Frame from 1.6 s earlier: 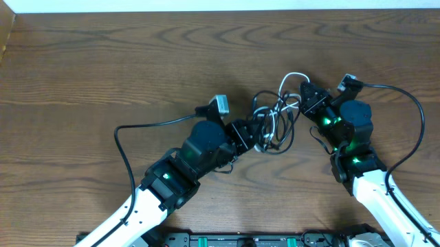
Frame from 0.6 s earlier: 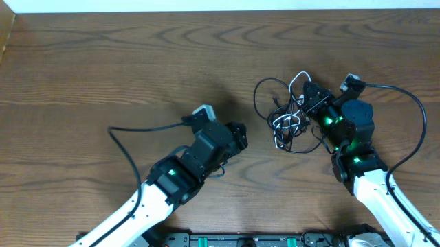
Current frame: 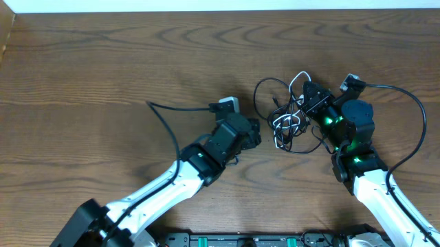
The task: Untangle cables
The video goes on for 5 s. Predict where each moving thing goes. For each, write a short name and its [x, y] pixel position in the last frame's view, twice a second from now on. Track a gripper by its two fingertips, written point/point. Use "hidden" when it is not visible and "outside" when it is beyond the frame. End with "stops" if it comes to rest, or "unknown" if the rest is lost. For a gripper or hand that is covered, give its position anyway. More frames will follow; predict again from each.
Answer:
black cable: [285, 119] [285, 119] [285, 119] [284, 118] [282, 116] [268, 116] [256, 117] [272, 117] [278, 117] stops
white cable: [291, 110] [291, 110] [291, 110] [290, 109] [287, 107] [277, 105] [268, 105] [282, 113] [287, 119] stops
robot's left gripper: [246, 122]/[265, 120] [259, 123]/[279, 127] [259, 113]/[280, 117] [261, 111]/[284, 116] [269, 114]/[270, 114] [232, 109]/[234, 109] [184, 116]/[185, 116] [161, 132]/[187, 130] [216, 122]/[249, 122] [250, 132]/[276, 134] [257, 134]/[282, 137]
robot's right gripper: [306, 83]/[306, 83] [306, 83]/[306, 83] [305, 84]/[305, 84] [305, 84]/[305, 84] [304, 84]/[304, 84] [309, 85]/[309, 85] [316, 85]/[316, 85] stops

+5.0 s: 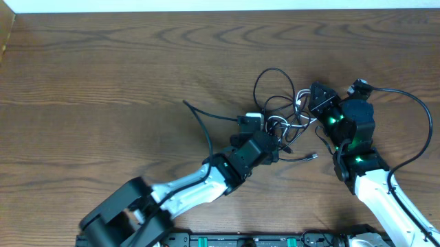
black cable: [279, 116] [263, 107] [241, 95] [220, 86] [217, 88] [234, 91] [248, 92] [259, 92] [272, 94] stops
white cable: [287, 118] [276, 106] [253, 92] [225, 83] [218, 86] [239, 89] [250, 89] [261, 93] [275, 95] stops
robot's left gripper: [257, 134]/[282, 137] [268, 133]/[269, 133] [233, 105]/[235, 105] [216, 103]/[217, 102] [223, 104]/[223, 103] [244, 103]/[244, 102] [262, 104]/[262, 103] [258, 124]/[264, 121] [236, 148]/[238, 148] [248, 121]/[267, 121] [255, 116]/[267, 113]
robot's right gripper: [314, 85]/[317, 87] [314, 84]/[316, 87] [307, 85]/[309, 88] [288, 88]/[289, 93] [272, 91]/[275, 98] [264, 90]/[269, 100] [263, 93]/[267, 97] [275, 89]/[275, 89] [289, 83]/[289, 83] stops

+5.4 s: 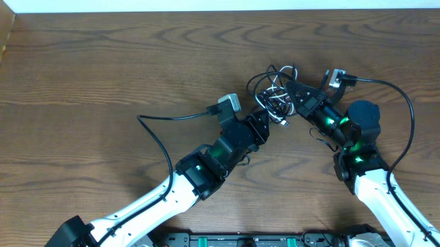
black cable: [274, 93] [274, 93] [274, 94] [274, 94] [275, 92] [274, 94] [265, 105] [260, 109] [257, 115] [227, 153] [227, 171]
white cable: [277, 95] [277, 95] [276, 96] [276, 98] [277, 97] [275, 101] [258, 119] [238, 131] [227, 134] [223, 170] [229, 186]
robot's left gripper: [262, 113]/[273, 109] [265, 109]/[275, 106] [264, 112]/[273, 109] [261, 114]/[269, 112] [261, 108]/[269, 105] [266, 109]/[267, 109] [232, 143]/[233, 142] [194, 151]/[195, 151] [175, 151]/[176, 151] [181, 146]/[182, 146] [178, 127]/[192, 123]
robot's right gripper: [288, 84]/[288, 84] [288, 84]/[288, 84] [287, 85]/[287, 85] [287, 85]/[287, 85] [287, 85]/[287, 85] [287, 85]/[287, 85] [287, 86]/[287, 87] [293, 85]/[294, 85] [296, 84]/[296, 84] [297, 80]/[301, 85] [286, 81]/[292, 86]

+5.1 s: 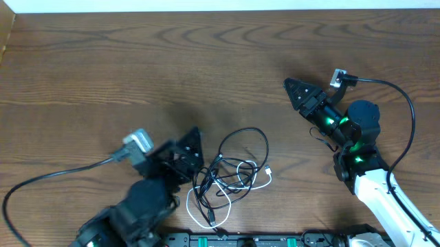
black cable: [229, 173] [229, 173] [229, 173] [231, 171] [242, 159] [247, 136] [236, 118] [234, 122] [234, 121] [263, 112] [277, 109]
white cable: [231, 188] [231, 188] [231, 188] [236, 185] [250, 169] [244, 148] [230, 129] [227, 129] [230, 128] [243, 124] [255, 129]
robot's left gripper: [179, 137]/[203, 129] [173, 193]/[188, 165] [184, 209]/[194, 177] [204, 202]/[207, 193] [216, 160]/[216, 159] [230, 107]/[231, 107] [221, 83]/[222, 83] [222, 82]/[223, 82] [233, 88]/[234, 88] [230, 158]/[231, 157] [174, 184]/[175, 183]
robot's right gripper: [286, 81]/[291, 86] [286, 81]/[291, 86] [286, 81]/[291, 86] [287, 81]/[292, 87] [287, 81]/[292, 87] [286, 81]/[292, 87] [269, 87]/[277, 93] [240, 104]/[257, 92] [241, 102]/[242, 101] [281, 84]/[281, 84] [309, 83]/[309, 83]

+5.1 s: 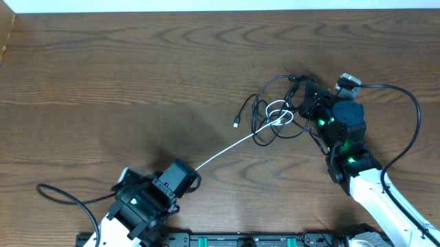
black cable: [279, 108] [312, 104] [347, 94] [385, 88] [391, 84] [321, 83] [313, 108] [324, 96] [335, 75] [394, 82] [397, 89]
white cable: [257, 130] [263, 133] [278, 126] [339, 105] [378, 89] [303, 100] [300, 120] [308, 110] [315, 94] [384, 115] [391, 118]
robot's left gripper: [169, 186]/[169, 185] [134, 183]/[134, 182] [110, 187]/[110, 181] [97, 194]/[98, 164] [81, 166]/[91, 137] [75, 153]/[93, 125] [48, 136]/[87, 111] [27, 145]/[69, 114] [1, 178]/[32, 134] stops
robot's right gripper: [309, 84]/[309, 84] [354, 87]/[354, 87] [394, 86]/[394, 86] outside outside [343, 62]/[343, 62] [330, 85]/[330, 85] [339, 78]/[339, 78] [367, 59]/[367, 59] [410, 48]/[436, 57] [355, 53]/[387, 52]

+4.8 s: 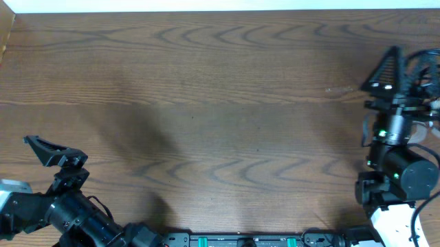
black cable: [430, 86] [348, 94] [284, 100] [287, 101] stops
white cable: [425, 128] [340, 102] [273, 81] stops
robot's left gripper: [0, 179]/[31, 135] [0, 179]/[31, 135] [1, 177]/[32, 134] [1, 175]/[33, 132] [31, 141]/[80, 110] [112, 91]/[161, 83] [170, 85]/[212, 94] [163, 72]/[201, 79] [157, 76]/[190, 78] [140, 85]/[170, 75] [143, 89]/[170, 78]
robot's right gripper: [390, 49]/[421, 52] [332, 57]/[366, 56] [304, 117]/[338, 124] [312, 168]/[347, 175] [312, 168]/[347, 175] [308, 160]/[342, 167] [298, 139]/[330, 144] [302, 124]/[335, 129] [297, 99]/[329, 102] [294, 93]/[319, 100] [312, 86]/[336, 88]

